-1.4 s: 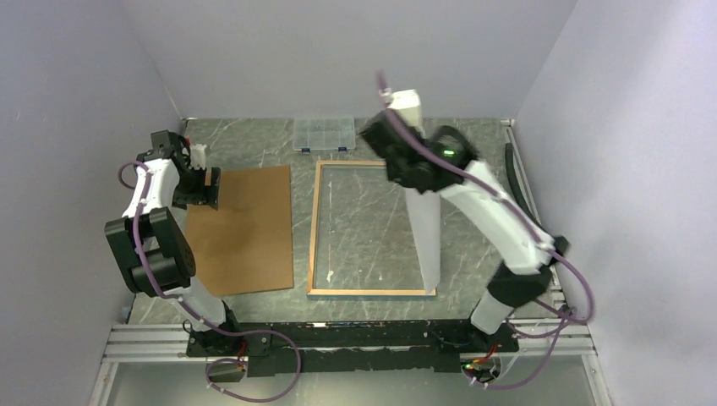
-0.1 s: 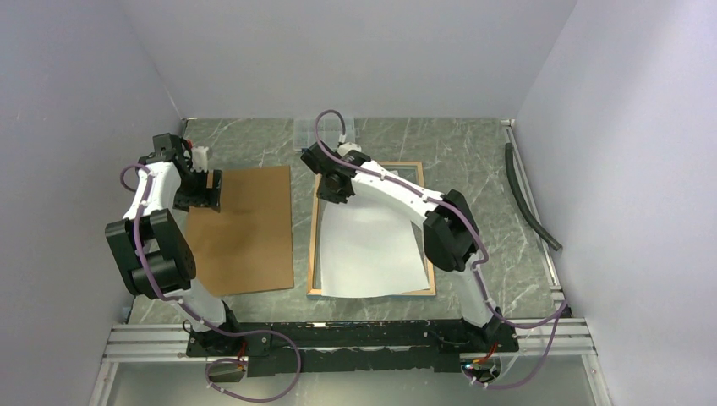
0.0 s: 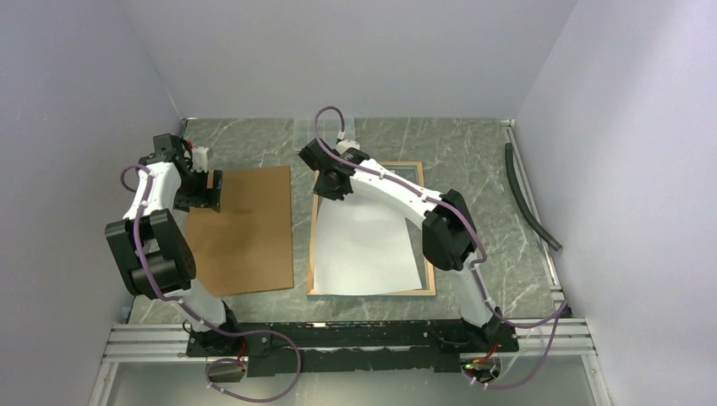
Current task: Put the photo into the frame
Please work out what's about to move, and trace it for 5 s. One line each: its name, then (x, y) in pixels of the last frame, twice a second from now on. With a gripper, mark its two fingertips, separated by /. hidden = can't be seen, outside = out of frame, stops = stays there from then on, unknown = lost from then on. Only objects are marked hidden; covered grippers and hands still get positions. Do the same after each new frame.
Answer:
robot's left gripper: (191, 210)/(219, 210) (193, 213)/(221, 213) (193, 214)/(221, 214) (192, 213)/(222, 213) (191, 212)/(221, 212) (162, 203)/(191, 199) (162, 232)/(184, 231) (156, 234)/(174, 234) (164, 230)/(178, 230) (179, 228)/(183, 228) (182, 227)/(185, 227)
robot's right gripper: (327, 194)/(328, 194) (339, 191)/(340, 191) (340, 193)/(341, 193) (330, 197)/(337, 200) (315, 186)/(346, 194) (288, 179)/(320, 180) (255, 218)/(286, 211) (268, 222)/(298, 218) (268, 223)/(298, 221) (261, 216)/(288, 221) (260, 203)/(282, 213)

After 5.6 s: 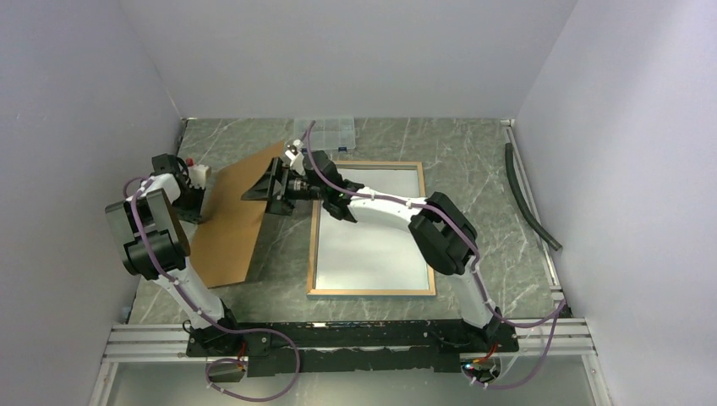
brown backing board: (235, 216) (244, 219) (255, 208) (320, 175) (366, 161) (375, 180) (364, 210) (358, 234) (357, 246) stops
robot's left gripper: (198, 223)/(200, 223) (204, 223)/(208, 224) (204, 215)/(221, 214) (191, 209)/(210, 206) (191, 208)/(211, 204) (192, 208)/(211, 204) (192, 207)/(212, 204) (194, 211)/(214, 207) (201, 208)/(221, 205) (239, 223)/(258, 228) (252, 229)/(271, 239)
robot's right gripper: (243, 196)/(258, 208) (267, 210)/(269, 211) (283, 198)/(284, 198) (328, 153)/(328, 153) (377, 155)/(378, 154) (365, 191)/(365, 191) (348, 226)/(349, 226) (337, 248)/(338, 246) (305, 280)/(320, 249) (343, 199)/(372, 184) (379, 199)/(404, 196)

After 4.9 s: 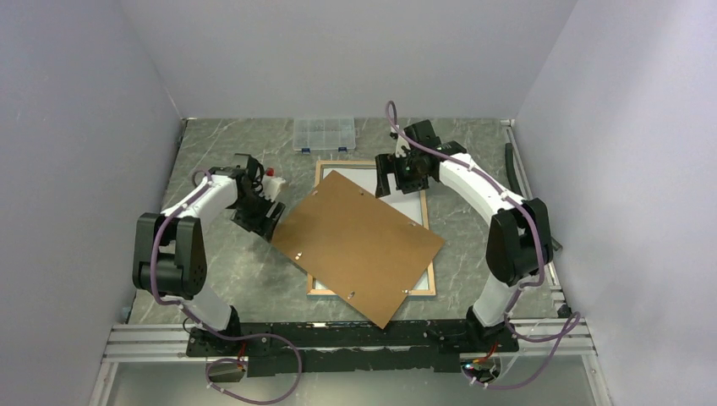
robot's left gripper: (252, 230)/(270, 240) (248, 230)/(266, 243) (255, 234)/(271, 251) (255, 220)/(271, 236) (255, 215)/(272, 230) (254, 212)/(272, 227) (254, 212)/(273, 227) (240, 198)/(263, 212) (241, 226)/(264, 239) (249, 224)/(274, 233) (250, 222)/(275, 231)
robot's right gripper: (377, 196)/(403, 192) (382, 206)/(407, 204) (382, 205)/(406, 204) (387, 214)/(410, 214) (391, 215)/(412, 216) (391, 222)/(410, 224) (382, 249)/(398, 250) (387, 216)/(408, 218) (385, 211)/(405, 215) (381, 214)/(400, 217) (382, 222)/(400, 225)

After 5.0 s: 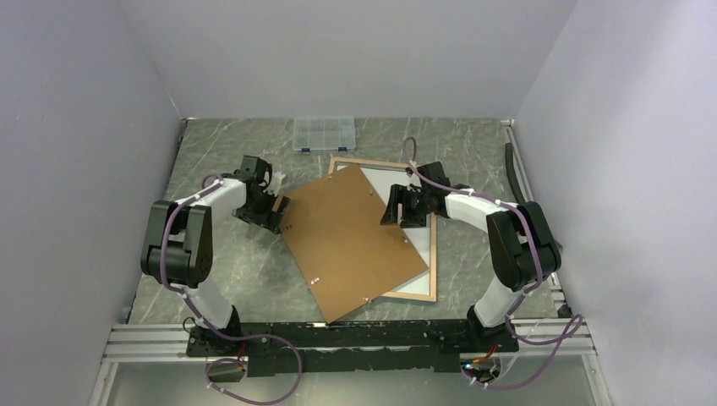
brown backing board: (350, 240) (347, 238) (336, 244) (333, 241) (353, 224) (384, 219) (384, 219) (379, 218) (371, 217) (358, 214) (343, 212)
robot's left gripper: (250, 222)/(275, 231) (252, 217)/(277, 226) (252, 213)/(276, 223) (252, 213)/(276, 222) (242, 195)/(269, 203) (242, 190)/(269, 198) (256, 201)/(281, 210) (268, 208)/(292, 219) (269, 205)/(293, 217) (261, 166)/(288, 175) (258, 172)/(286, 180)
robot's right gripper: (382, 222)/(400, 225) (380, 222)/(396, 226) (371, 238)/(384, 243) (353, 236)/(358, 238) (378, 221)/(379, 221) (420, 220)/(420, 220) (415, 216)/(415, 216) (410, 214)/(410, 214) (408, 214)/(408, 214) (394, 217)/(394, 217) (382, 210)/(382, 211)

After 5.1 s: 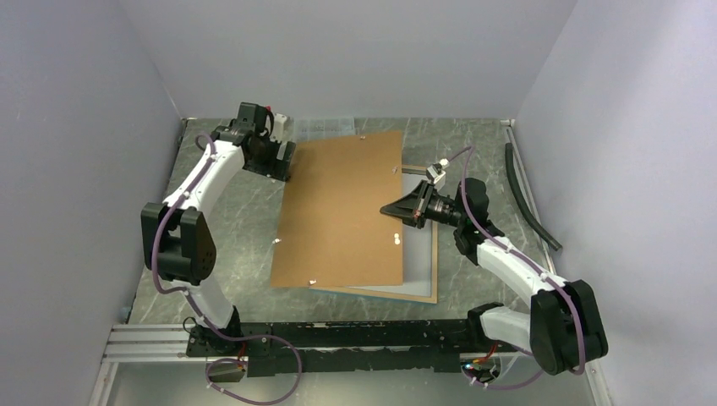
brown backing board: (342, 211) (340, 207) (342, 200) (348, 191) (353, 186) (354, 186) (352, 183) (355, 182) (365, 189) (379, 200) (384, 207)
robot's left gripper: (257, 170)/(285, 179) (259, 174)/(286, 184) (257, 180)/(285, 191) (259, 194)/(285, 206) (258, 181)/(285, 194) (251, 181)/(279, 195) (256, 182)/(284, 195) (258, 188)/(285, 202) (261, 193)/(288, 207) stops
robot's right gripper: (380, 209)/(381, 210) (379, 207)/(379, 208) (380, 204)/(380, 204) (384, 194)/(384, 195) (395, 191)/(395, 192) (395, 191)/(395, 192) (394, 190)/(394, 190) (396, 186)/(396, 187) (404, 185)/(404, 185) (419, 194)/(419, 195) (422, 220)/(422, 220)

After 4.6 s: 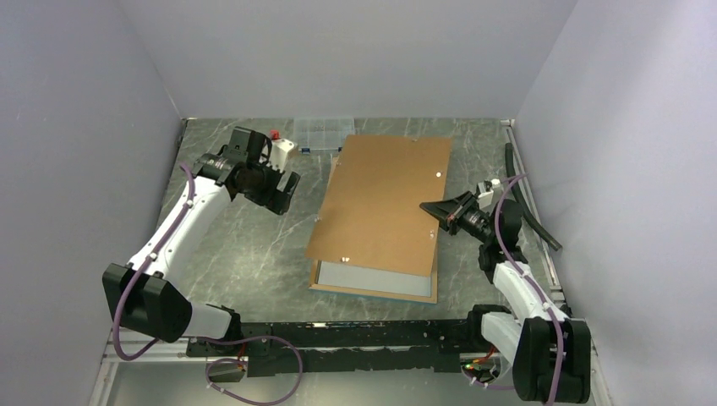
brown backing board: (383, 203) (384, 209) (385, 214) (385, 218) (384, 219) stops
robot's left gripper: (261, 194)/(288, 208) (263, 198)/(290, 212) (265, 197)/(291, 211) (266, 198)/(292, 212) (267, 198)/(292, 212) (271, 204)/(295, 217) (278, 211)/(300, 223) (286, 212)/(307, 225) (289, 222)/(309, 235) stops
robot's right gripper: (421, 204)/(421, 205) (423, 221)/(423, 221) (422, 220)/(422, 221) (423, 215)/(423, 216) (420, 216)/(421, 216) stops

